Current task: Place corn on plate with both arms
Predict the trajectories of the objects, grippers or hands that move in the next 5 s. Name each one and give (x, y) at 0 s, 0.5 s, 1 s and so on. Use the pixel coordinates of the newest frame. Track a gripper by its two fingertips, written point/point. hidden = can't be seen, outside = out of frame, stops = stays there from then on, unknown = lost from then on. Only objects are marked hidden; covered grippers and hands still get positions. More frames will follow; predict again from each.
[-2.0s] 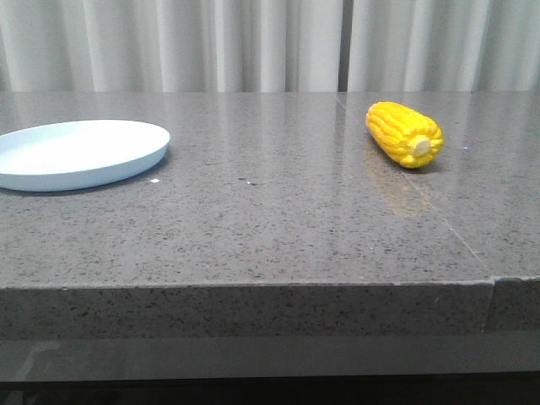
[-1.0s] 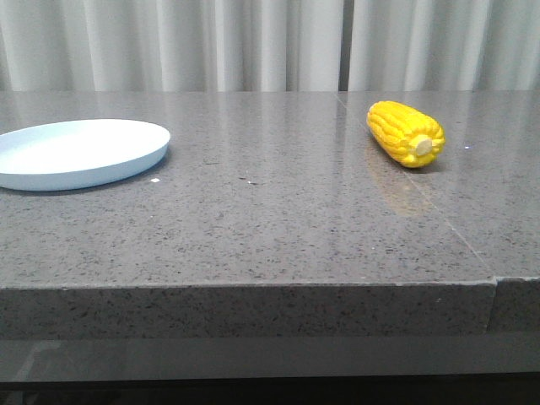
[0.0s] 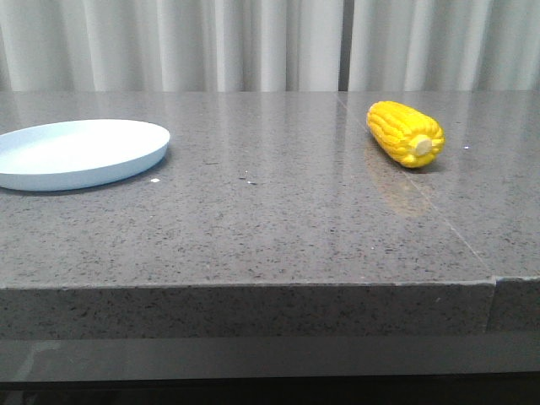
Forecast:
light blue plate: (74, 154) (74, 154) (74, 154) (74, 154) (74, 154) (92, 154) (113, 119) (244, 101) (251, 156) stops
robot's left gripper: outside outside outside outside outside/(27, 156) outside/(4, 154) (31, 83)/(33, 83) (161, 78)/(162, 77) (162, 112)/(179, 107) outside outside

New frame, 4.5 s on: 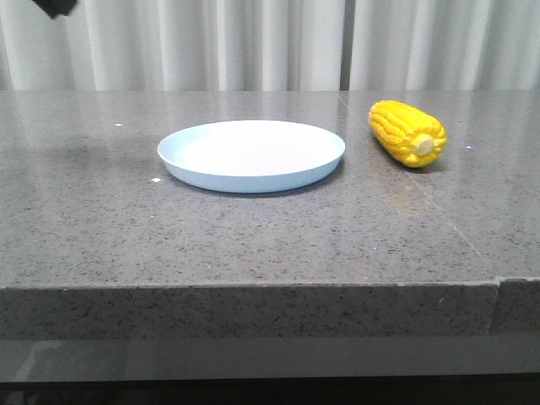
yellow corn cob: (406, 134) (406, 134) (406, 134) (406, 134) (406, 134) (406, 134) (407, 133) (411, 118) (348, 77) (288, 75) (256, 140)
robot's right gripper: outside outside outside outside outside (488, 35)/outside (377, 98)/(426, 112) (380, 119)/(414, 129) (348, 39)/(382, 57) (235, 68)/(273, 89) (228, 120)/(270, 140)

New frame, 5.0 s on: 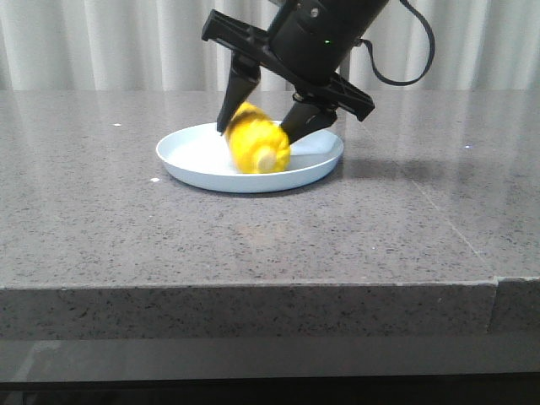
yellow corn cob: (256, 140) (250, 141) (244, 142) stops
robot's right gripper: (228, 120)/(270, 140) (256, 34)/(313, 59) outside outside outside outside outside stops

